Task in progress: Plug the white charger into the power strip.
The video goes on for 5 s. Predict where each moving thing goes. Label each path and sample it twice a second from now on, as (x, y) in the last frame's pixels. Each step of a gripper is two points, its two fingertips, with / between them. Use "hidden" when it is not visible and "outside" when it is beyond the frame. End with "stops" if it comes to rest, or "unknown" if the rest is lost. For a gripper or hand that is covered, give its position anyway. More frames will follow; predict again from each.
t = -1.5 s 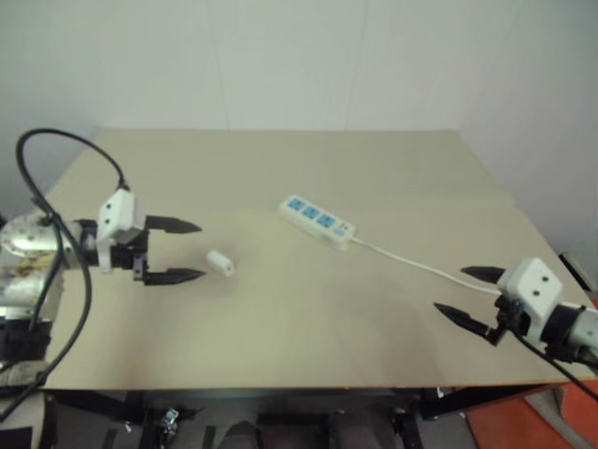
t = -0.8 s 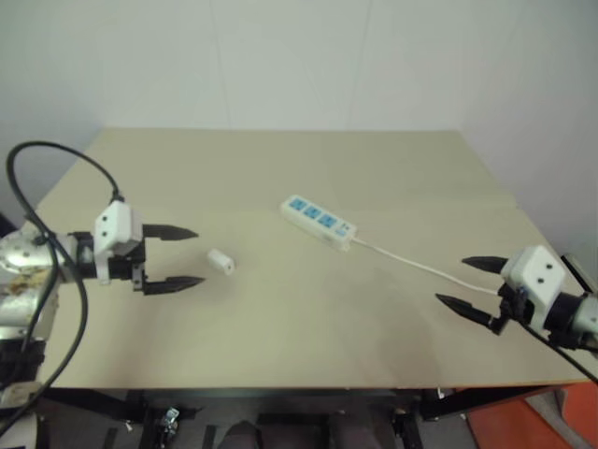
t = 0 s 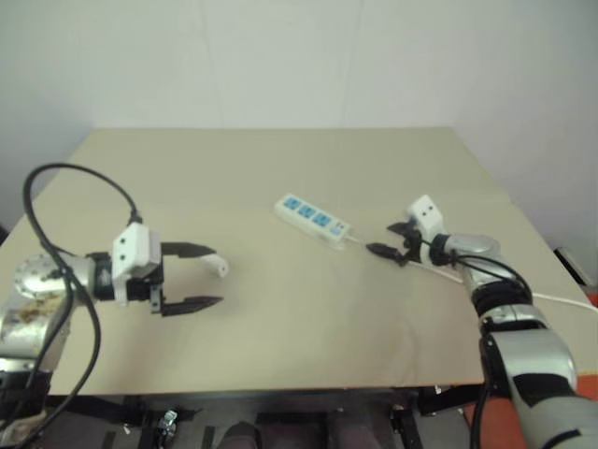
white power strip with blue sockets: (312, 221) (322, 237) (332, 252) (337, 262) (337, 262) (337, 262) (337, 262) (335, 278) (320, 309) (295, 316) (292, 318)
left gripper: (217, 252)/(223, 298) (220, 252)/(225, 298) (223, 253)/(227, 298) (230, 253)/(232, 298) (231, 253)/(233, 298) (232, 252)/(234, 298) (236, 249)/(238, 296) (238, 229)/(240, 275) (234, 209)/(223, 249) (227, 233)/(199, 264) (235, 244)/(207, 276)
right gripper: (387, 227)/(365, 246) (394, 255)/(379, 268) (401, 283)/(393, 291) (403, 295)/(396, 306) (386, 276)/(369, 293) (374, 265)/(351, 287) (371, 267)/(346, 288) (372, 276)/(354, 302) (358, 293)/(351, 329) (333, 297)/(329, 336) (330, 301)/(324, 340)

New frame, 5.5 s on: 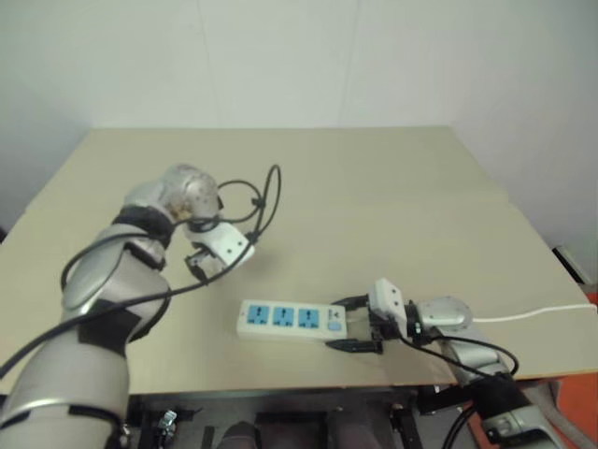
white power strip with blue sockets: (293, 321) (293, 321) (293, 321) (293, 321) (293, 321) (278, 308) (273, 306) (272, 310) stops
white charger: (215, 265) (215, 265) (215, 265) (220, 265) (255, 252) (270, 206) (282, 270) (286, 302) stops
left gripper: (236, 253)/(208, 284) (235, 256)/(207, 287) (235, 256)/(209, 286) (233, 261)/(220, 279) (268, 250)/(260, 264) (287, 183)/(287, 199) (292, 245)/(294, 256) (301, 283)/(300, 297) (306, 280)/(306, 294) (302, 276)/(301, 290) (301, 280)/(300, 294)
right gripper: (330, 304)/(324, 343) (331, 305)/(325, 344) (332, 305)/(326, 345) (332, 305)/(326, 345) (333, 306)/(327, 346) (316, 293)/(309, 330) (312, 290)/(305, 328) (311, 294)/(304, 332) stops

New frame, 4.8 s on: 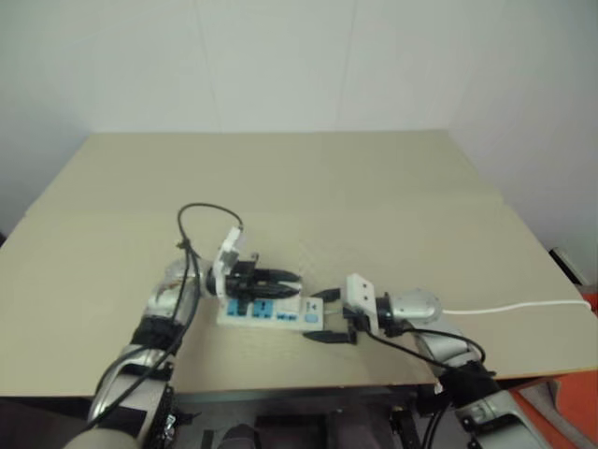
white charger: (288, 297) (289, 302) (285, 310) (285, 313) (285, 312) (287, 309) (292, 303) stops
left gripper: (301, 278)/(300, 292) (302, 284)/(301, 298) (298, 293)/(297, 309) (298, 296)/(297, 312) (275, 279)/(275, 309) (244, 261)/(246, 303) (215, 258)/(224, 299) (201, 255)/(213, 296) (194, 252)/(205, 294) (198, 258)/(205, 300) (200, 259)/(206, 302)
right gripper: (309, 296)/(302, 334) (310, 296)/(303, 335) (309, 299)/(301, 337) (309, 299)/(302, 338) (309, 298)/(302, 337) (312, 296)/(306, 334) (342, 288)/(340, 328) (375, 287)/(374, 330) (375, 290)/(369, 333) (375, 297)/(367, 340) (376, 299)/(366, 342)

